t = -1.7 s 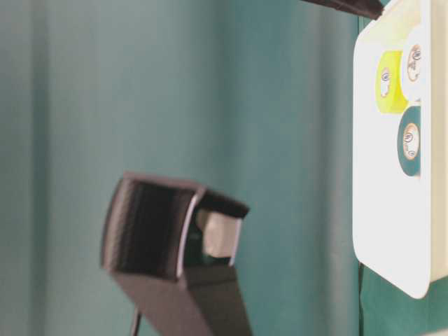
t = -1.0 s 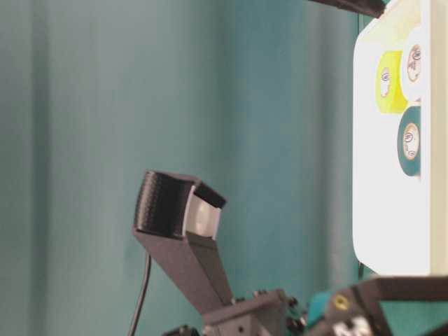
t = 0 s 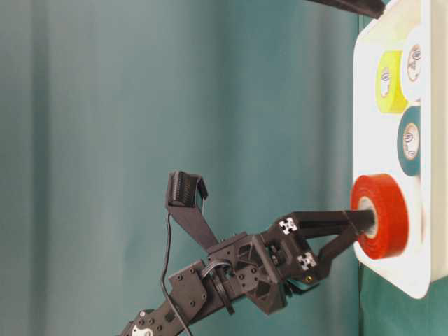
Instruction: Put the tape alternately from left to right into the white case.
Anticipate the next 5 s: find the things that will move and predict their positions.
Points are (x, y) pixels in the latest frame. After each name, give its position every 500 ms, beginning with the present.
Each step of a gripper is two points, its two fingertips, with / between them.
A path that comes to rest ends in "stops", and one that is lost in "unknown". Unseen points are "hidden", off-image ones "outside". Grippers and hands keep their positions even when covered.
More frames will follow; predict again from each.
red tape roll: (379, 216) (371, 213) (362, 210) (380, 211) (398, 212) stops
robot's left gripper: (360, 218)/(362, 216) (339, 218)/(340, 216) (346, 216)/(347, 214) (345, 221)/(351, 210) (331, 225)/(342, 202) (337, 230)/(354, 219) (360, 224)/(388, 230) (388, 235)/(430, 260) (391, 238)/(433, 263) (395, 241)/(438, 267) (389, 233)/(429, 255)
robot's right gripper: outside/(371, 14) outside/(382, 12) outside/(394, 0) outside outside outside outside outside outside outside outside

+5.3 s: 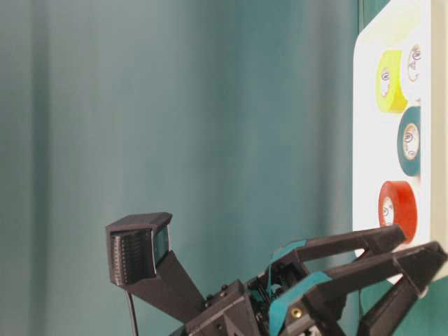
blue tape roll: hidden hidden hidden hidden hidden hidden (426, 51) (392, 100) (369, 127) (363, 140) (364, 143)
robot's left gripper: (387, 230)/(426, 251) (388, 230)/(427, 251) (387, 230)/(426, 251) (389, 230)/(428, 252) (393, 232)/(435, 258) (393, 232)/(436, 258) (394, 232)/(436, 259) (394, 232)/(436, 259) (397, 233)/(441, 259) stops
robot's right gripper: outside outside outside outside outside outside (402, 71)/(389, 76) (364, 114)/(354, 112) (344, 136)/(335, 132) (345, 147)/(338, 142) (345, 148)/(337, 143)

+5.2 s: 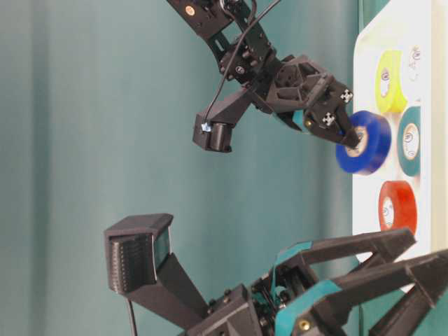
blue tape roll: (363, 143) (393, 145) stops
robot's left gripper: (397, 233)/(441, 260) (397, 233)/(441, 259) (398, 234)/(443, 261) (399, 235)/(444, 263) (399, 235)/(444, 262) (422, 262)/outside outside outside outside outside outside
robot's right gripper: (347, 149)/(335, 141) (358, 145)/(337, 132) (350, 118)/(326, 115) (376, 71)/(344, 92) (422, 24)/(378, 66) (422, 23)/(378, 66) (422, 23)/(378, 66) (423, 23)/(379, 66) (430, 22)/(385, 66) (432, 23)/(387, 67) (433, 22)/(388, 66)

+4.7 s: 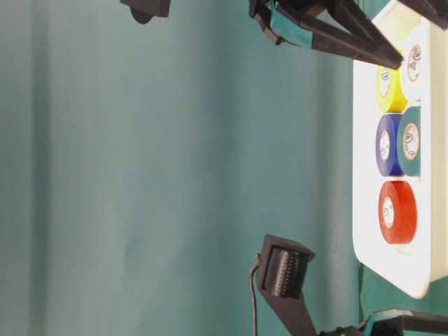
black tape roll: hidden hidden hidden (447, 304) (436, 267) (401, 234) (372, 219) (385, 219) (407, 216) (419, 213) (419, 213)
robot's left gripper: outside outside outside outside (414, 249)/(417, 250) (381, 226)/(382, 226) (356, 216)/(357, 216) (370, 217)/(371, 216) (362, 220)/(378, 212) (346, 222)/(361, 216) (351, 231)/(370, 234)

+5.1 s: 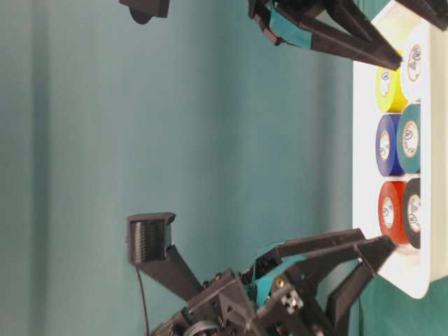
robot's left gripper: (354, 232)/(374, 239) (363, 239)/(387, 252) (353, 263)/(376, 282) (336, 290)/(357, 314) outside outside outside outside outside outside outside
robot's right gripper: (431, 24)/(386, 67) (431, 24)/(386, 67) (399, 1)/(359, 48) outside/(342, 25) outside outside outside outside outside outside outside

